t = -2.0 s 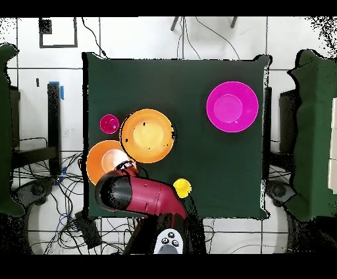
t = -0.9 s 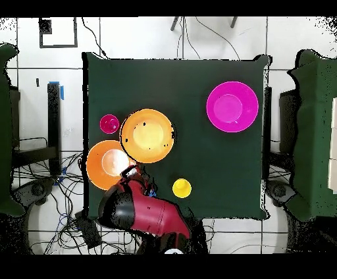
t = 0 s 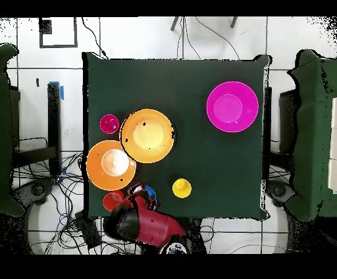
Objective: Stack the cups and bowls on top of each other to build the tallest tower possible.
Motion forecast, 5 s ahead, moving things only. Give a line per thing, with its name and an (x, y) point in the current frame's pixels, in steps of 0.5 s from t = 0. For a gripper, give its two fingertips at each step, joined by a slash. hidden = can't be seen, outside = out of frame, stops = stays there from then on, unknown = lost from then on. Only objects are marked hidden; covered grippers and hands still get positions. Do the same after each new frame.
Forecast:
gripper: (147, 184)/(153, 193) (146, 198)/(152, 206) (143, 216)/(149, 224) (141, 231)/(147, 238) (140, 230)/(147, 238) (143, 220)/(149, 229) (147, 213)/(153, 222) (148, 213)/(155, 221) (149, 213)/(155, 220) (152, 206)/(159, 213) (152, 200)/(159, 207)

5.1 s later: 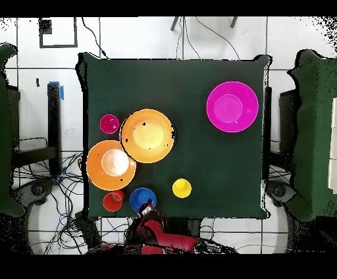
gripper: (152, 200)/(159, 207) (152, 199)/(159, 205) (152, 198)/(159, 204) stops

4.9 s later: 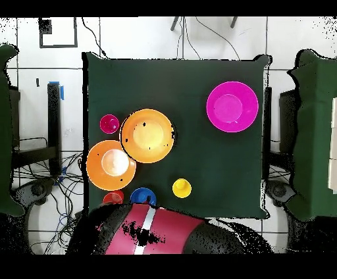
blue cup: (143, 200) (143, 200) (143, 200) hidden hidden (144, 200) (145, 196) (145, 196) (146, 196) (146, 192) (144, 185)
gripper: (151, 197)/(158, 202) (151, 200)/(158, 205) (151, 202)/(158, 207) (152, 203)/(158, 207) (154, 204)/(155, 204) (154, 202)/(155, 203) (155, 201)/(155, 201) (156, 204)/(156, 204) (156, 204)/(156, 204) (157, 199)/(157, 199) (156, 191)/(156, 191)

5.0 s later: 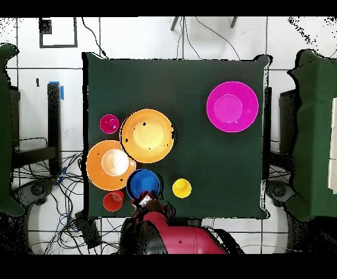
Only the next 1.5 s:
blue cup: (144, 185) (144, 181) (147, 167) (148, 157)
gripper: (156, 191)/(156, 191) (157, 187)/(157, 187) (159, 174)/(159, 174) (162, 155)/(162, 155)

